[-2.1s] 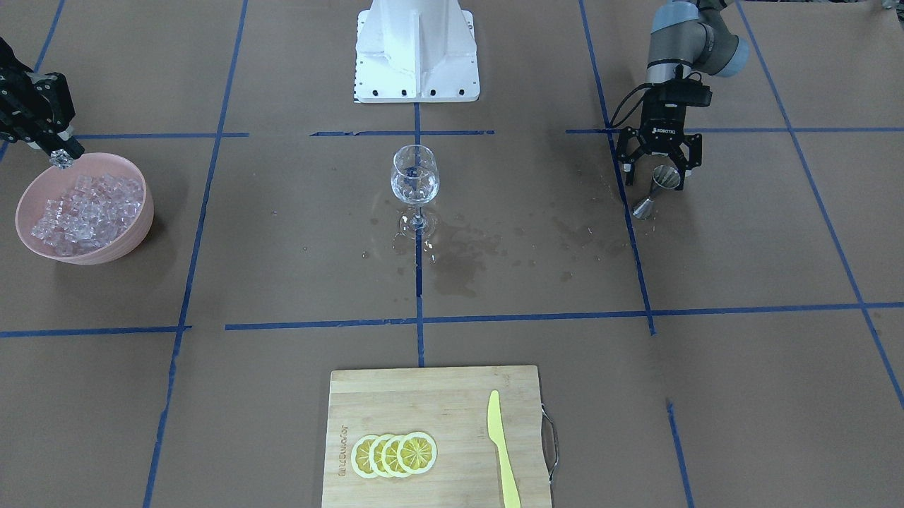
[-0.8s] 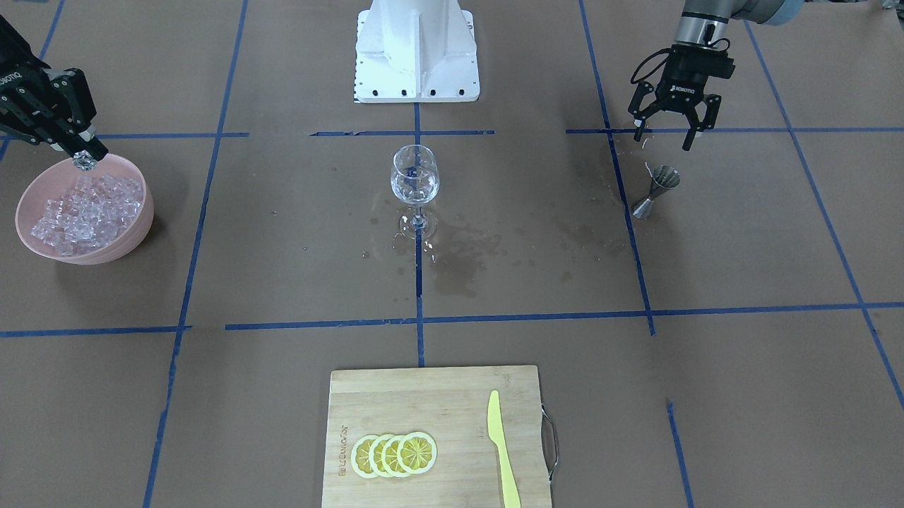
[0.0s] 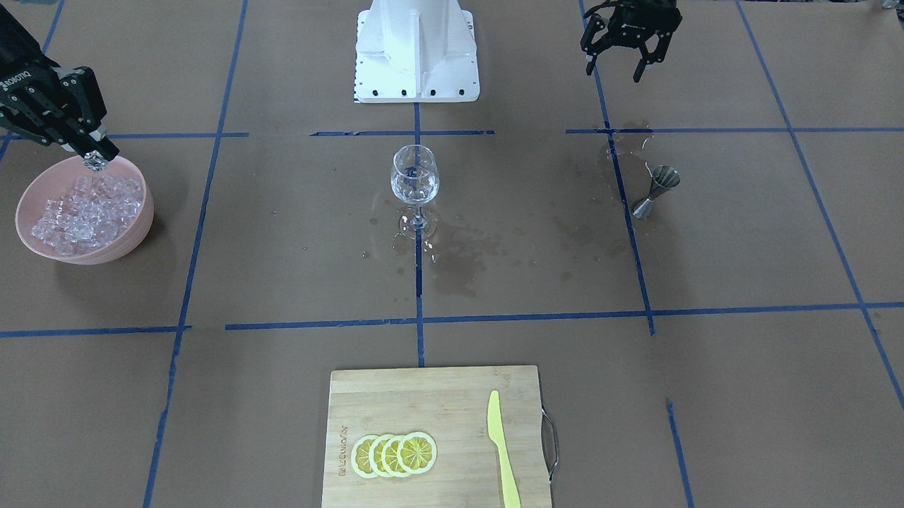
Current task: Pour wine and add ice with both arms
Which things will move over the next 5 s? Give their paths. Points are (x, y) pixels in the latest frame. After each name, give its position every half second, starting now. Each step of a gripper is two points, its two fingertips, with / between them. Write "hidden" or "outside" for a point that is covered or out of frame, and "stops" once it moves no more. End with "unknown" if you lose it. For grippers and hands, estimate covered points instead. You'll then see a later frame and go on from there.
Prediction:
clear ice cube: (95, 161) (134, 157) (197, 151) (276, 143) (355, 136) (383, 140) (398, 147) (410, 156) (412, 169) (413, 182) (414, 185)
robot's left gripper: (633, 82)/(590, 76) (617, 67)/(573, 58) (623, 83)/(577, 71) (671, 99)/(619, 84) (750, 127)/(688, 110) (843, 146)/(768, 131) outside/(864, 148) outside/(871, 152) outside/(872, 153) outside/(872, 154) outside/(864, 159)
robot's right gripper: (115, 158)/(103, 163) (148, 153)/(137, 159) (210, 148)/(199, 153) (301, 131)/(289, 136) (373, 127)/(362, 131) (413, 143)/(401, 147) (423, 150)/(411, 154) (420, 146)/(408, 149) (423, 144)/(410, 147) (439, 136)/(390, 146) (420, 123)/(363, 133)

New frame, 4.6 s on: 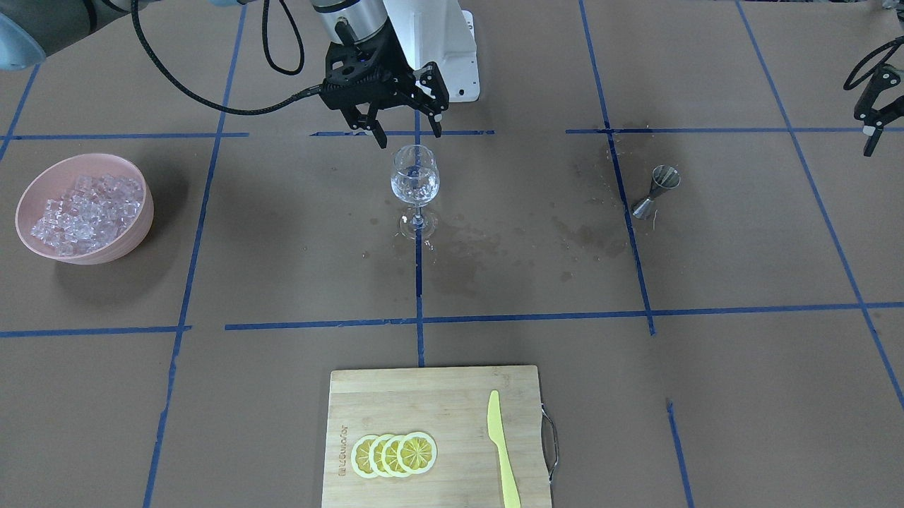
robot's left gripper: outside/(871, 154) outside/(866, 161) outside/(888, 174) outside outside outside outside outside stops
robot's right gripper: (438, 134)/(388, 144) (410, 126)/(352, 134) (332, 155)/(268, 159) (218, 188)/(147, 194) (81, 206)/(1, 217) outside outside outside outside outside outside

